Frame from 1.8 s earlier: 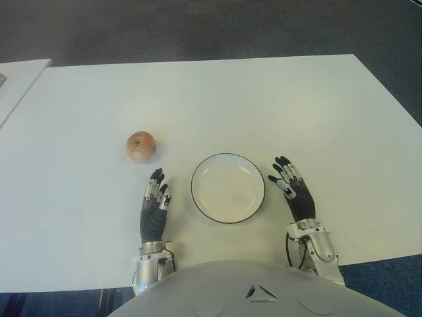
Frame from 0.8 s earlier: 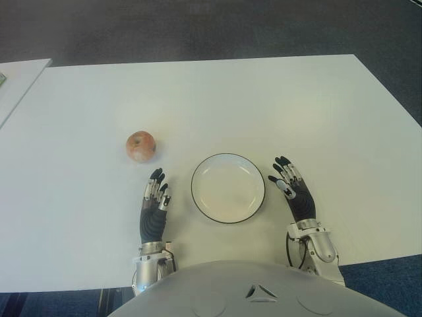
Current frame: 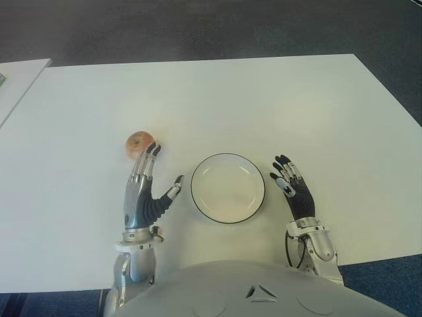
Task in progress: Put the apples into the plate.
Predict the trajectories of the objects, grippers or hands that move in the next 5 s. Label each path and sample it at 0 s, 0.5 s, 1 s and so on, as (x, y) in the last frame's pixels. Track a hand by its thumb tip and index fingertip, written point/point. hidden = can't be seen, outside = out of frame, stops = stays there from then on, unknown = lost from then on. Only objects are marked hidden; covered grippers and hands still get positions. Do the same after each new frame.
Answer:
left robot hand: (182, 176)/(159, 145) (174, 172)/(154, 125) (164, 165)/(152, 121) (156, 160)/(148, 120) (156, 160)/(147, 122) (156, 160)/(147, 125) (156, 160)/(147, 127) (156, 160)/(147, 127) (156, 159)/(147, 126) (156, 157)/(146, 124) (156, 155)/(145, 122)
right robot hand: (270, 174)/(274, 163) (268, 170)/(272, 159) (268, 168)/(271, 158) (267, 166)/(270, 157) (267, 166)/(270, 157) (268, 165)/(270, 156) (268, 165)/(270, 156) (269, 166)/(271, 156) (269, 166)/(272, 156) stops

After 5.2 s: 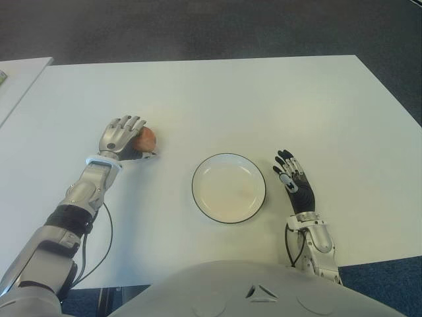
red apple: (142, 141) (142, 141) (140, 138) (140, 137) (141, 137) (144, 131) (149, 120) (170, 117) (208, 133) (237, 157) (238, 172)
left robot hand: (156, 155)/(146, 122) (157, 154)/(146, 122) (155, 151)/(143, 120) (155, 150)/(142, 120) (157, 149)/(143, 121) (160, 144)/(146, 114) (165, 136)/(151, 102) (186, 137)/(176, 98) (220, 157)/(217, 113) (246, 182)/(249, 136) (242, 198)/(250, 153)

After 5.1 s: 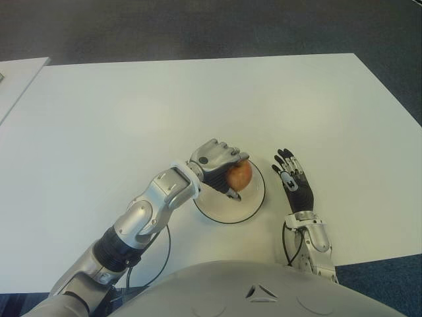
red apple: (236, 175) (237, 182) (232, 188) (229, 190) (228, 191) (228, 190) (227, 186) (227, 184) (226, 182) (229, 179) (231, 180)
left robot hand: (240, 200)/(249, 156) (239, 208)/(251, 164) (234, 213)/(245, 172) (231, 215)/(241, 174) (230, 216)/(241, 175) (228, 215)/(242, 175) (228, 210)/(241, 169) (230, 208)/(239, 168) (232, 203)/(238, 162) (236, 196)/(241, 151) (238, 193)/(241, 148)

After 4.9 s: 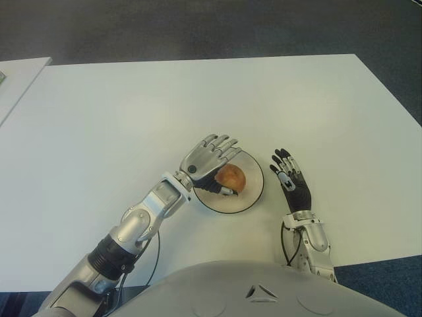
red apple: (230, 180) (234, 183) (234, 190) (231, 193) (230, 193) (229, 193) (229, 193) (231, 193) (232, 193) (234, 192) (234, 190)
left robot hand: (237, 194)/(241, 150) (238, 183)/(236, 137) (223, 156)/(207, 117) (192, 150)/(176, 129) (185, 161)/(173, 143) (177, 171)/(171, 157) (178, 177)/(173, 164) (186, 177)/(178, 164) (183, 179)/(173, 167) stops

